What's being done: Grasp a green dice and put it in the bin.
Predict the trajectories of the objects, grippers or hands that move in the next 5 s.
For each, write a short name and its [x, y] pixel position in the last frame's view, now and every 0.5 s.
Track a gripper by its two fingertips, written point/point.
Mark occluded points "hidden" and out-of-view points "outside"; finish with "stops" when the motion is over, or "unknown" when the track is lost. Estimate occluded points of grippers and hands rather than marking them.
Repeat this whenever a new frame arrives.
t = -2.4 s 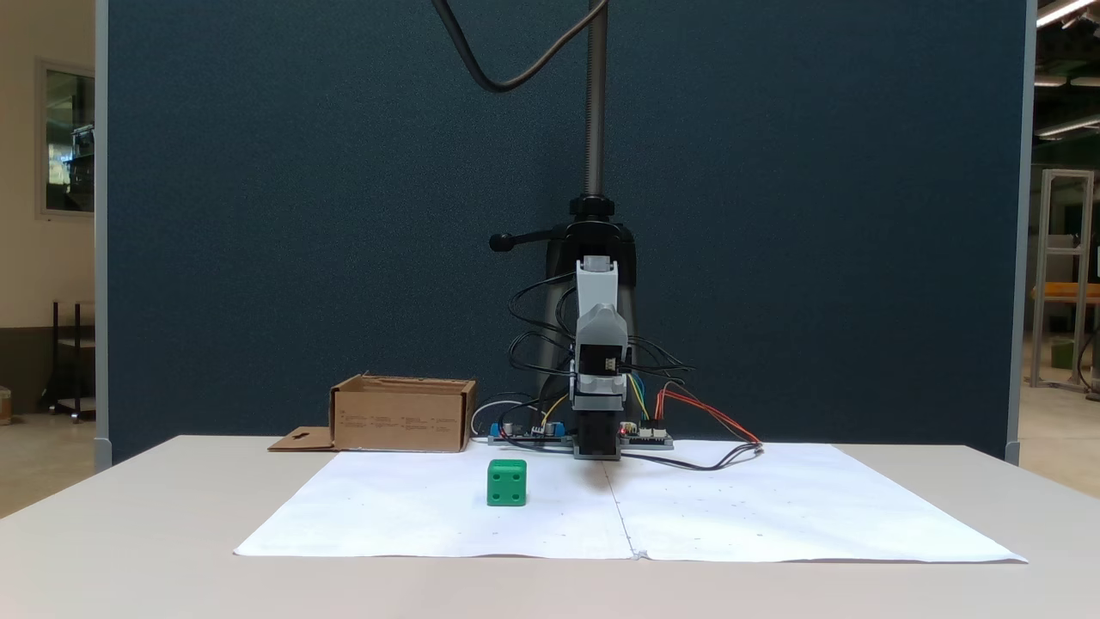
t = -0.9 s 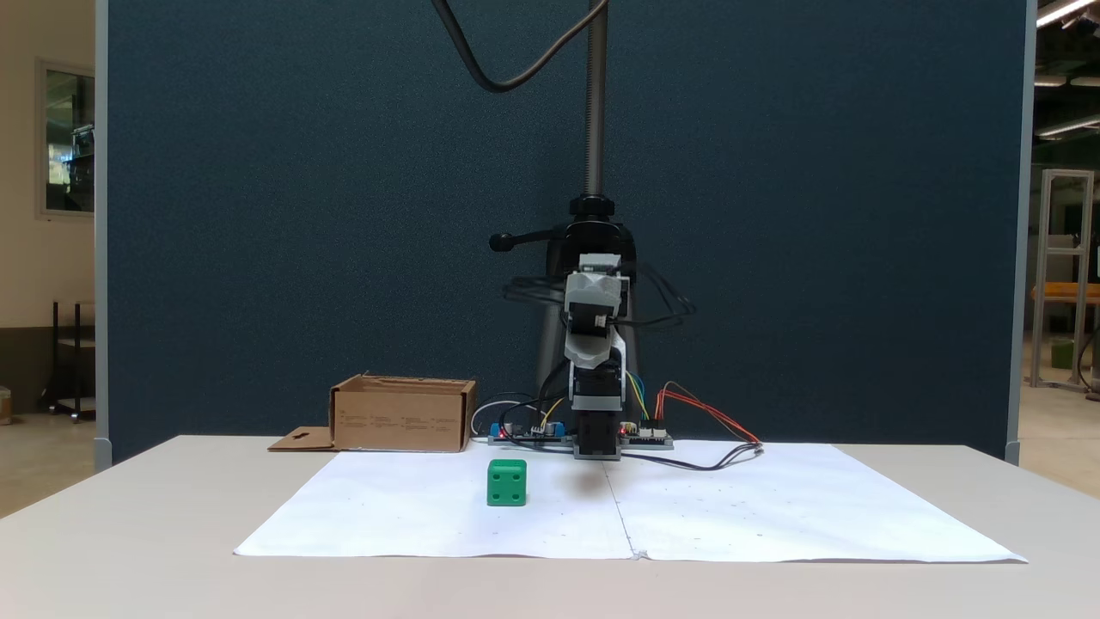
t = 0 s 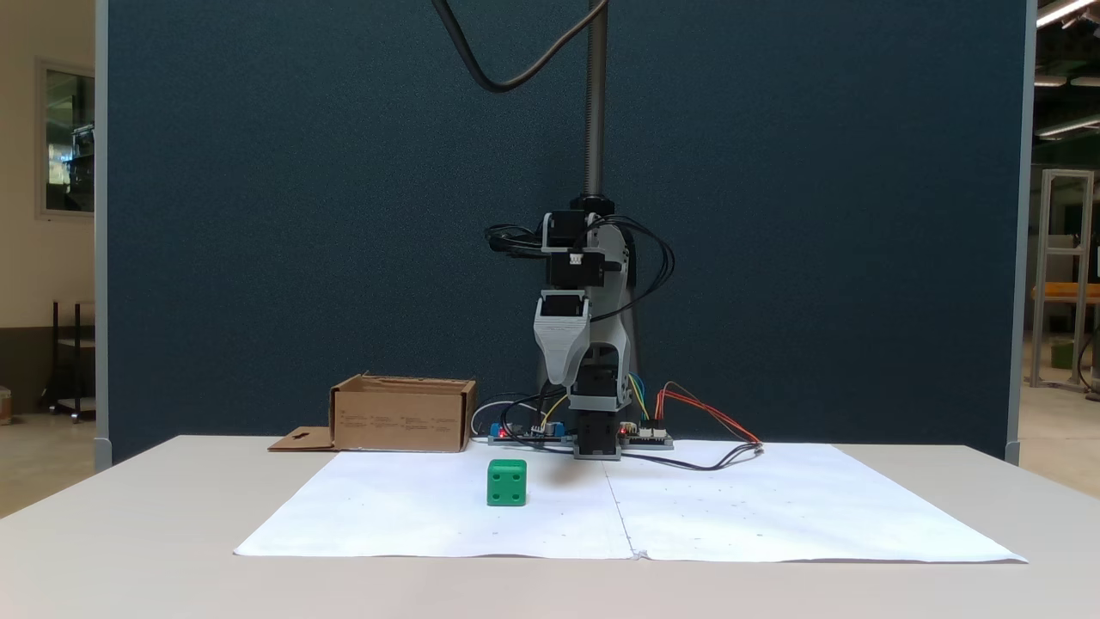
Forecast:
green dice: [507, 483] [507, 483] [507, 483] [507, 483] [507, 483] [507, 483] [507, 483] [507, 483] [504, 483] [495, 425] [454, 358]
gray robot gripper: [557, 382]/[566, 382] [535, 368]/[546, 370] [516, 390]/[529, 391] [509, 395]/[522, 393] [509, 421]/[521, 417] [509, 447]/[519, 441] [509, 477]/[518, 473] [500, 500]/[512, 491] [497, 505]/[507, 495] [484, 446]/[499, 442] [439, 375]/[462, 374]

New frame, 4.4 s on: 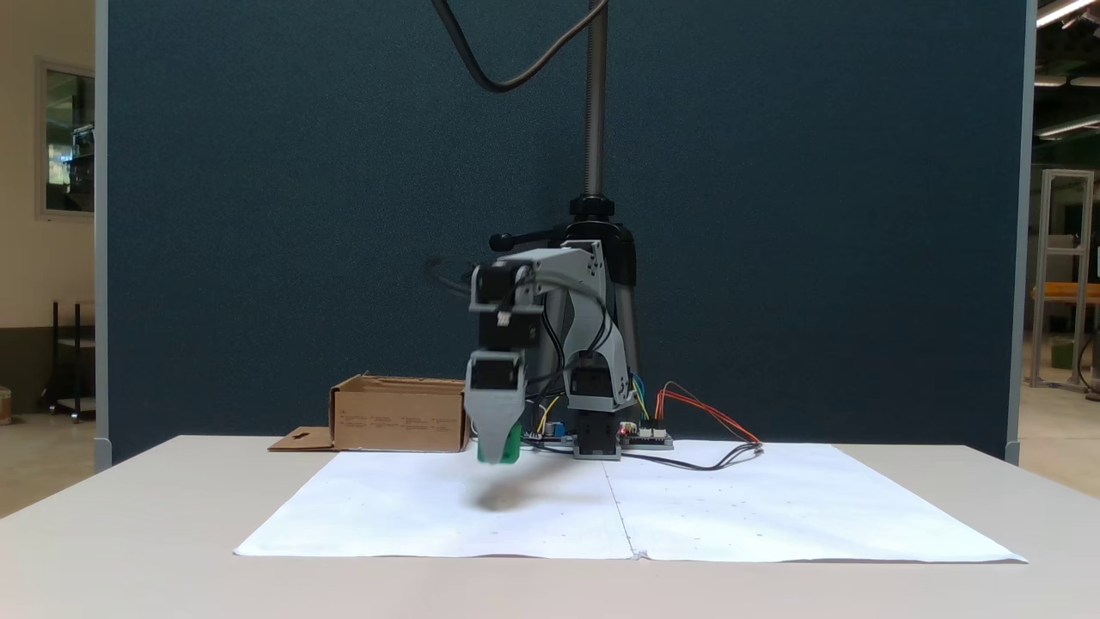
green dice: [500, 440] [473, 363] [382, 340] [402, 383] hidden hidden hidden hidden hidden hidden hidden
gray robot gripper: [490, 463]/[504, 457] [461, 382]/[479, 378] [351, 346]/[394, 356] [382, 394]/[421, 394] [364, 392]/[425, 399] [353, 329]/[409, 358] [354, 257]/[398, 311] [431, 234]/[464, 302] [514, 270]/[535, 344] [567, 296]/[578, 367] [601, 306]/[602, 376]

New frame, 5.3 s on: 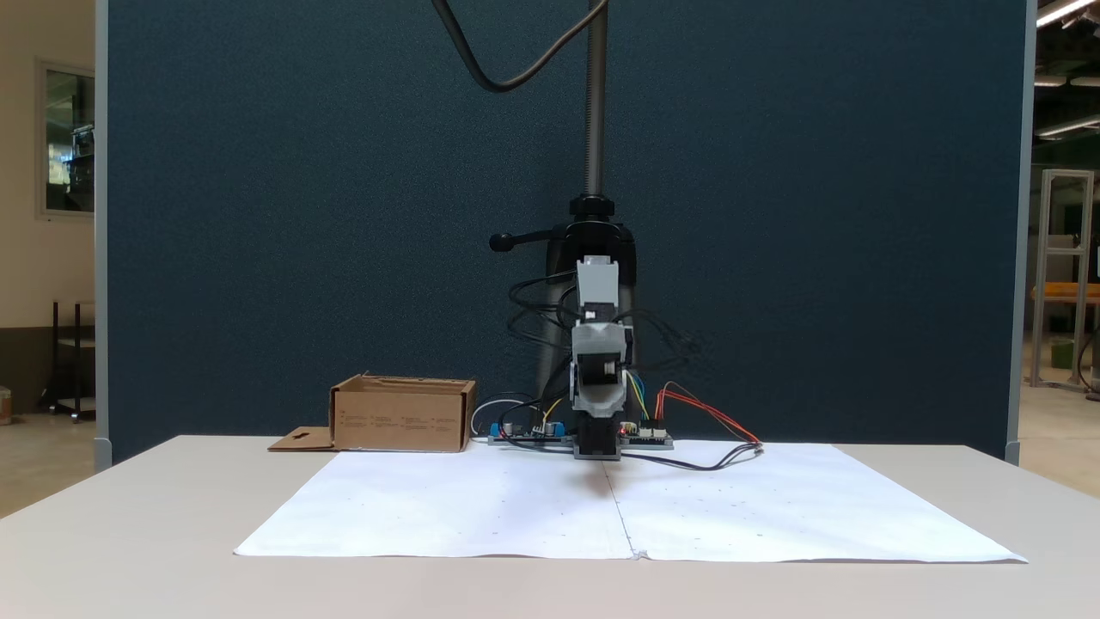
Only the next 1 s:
gray robot gripper: [600, 339]/[600, 411] [595, 358]/[596, 425] [605, 292]/[607, 365]

